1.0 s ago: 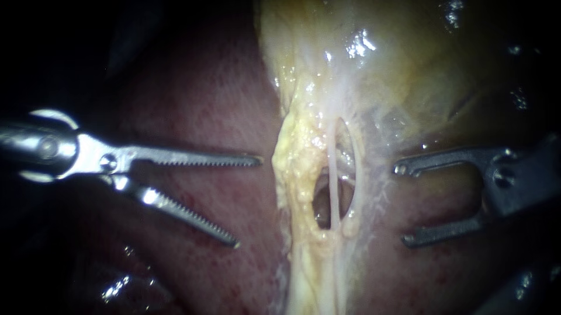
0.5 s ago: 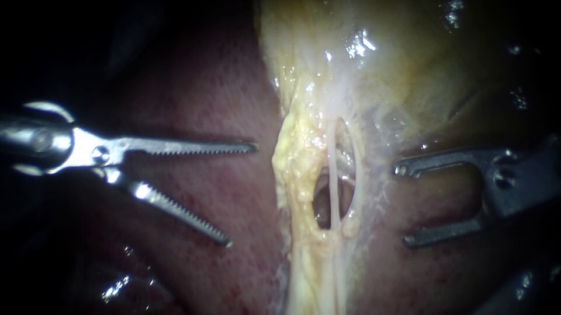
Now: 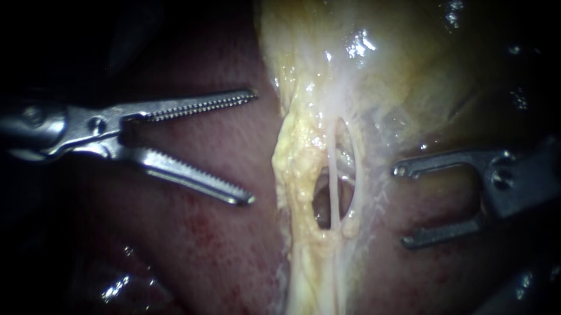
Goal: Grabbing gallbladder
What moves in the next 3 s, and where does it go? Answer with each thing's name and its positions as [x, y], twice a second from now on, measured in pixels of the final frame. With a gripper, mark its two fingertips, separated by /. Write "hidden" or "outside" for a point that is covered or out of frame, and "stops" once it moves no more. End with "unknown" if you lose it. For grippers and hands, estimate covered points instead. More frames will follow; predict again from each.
left gripper: [256, 94]/[252, 200] [245, 93]/[255, 184] [295, 92]/[309, 169] [296, 101]/[307, 150] [291, 105]/[302, 149] [295, 111]/[305, 147] [302, 118]/[302, 136]

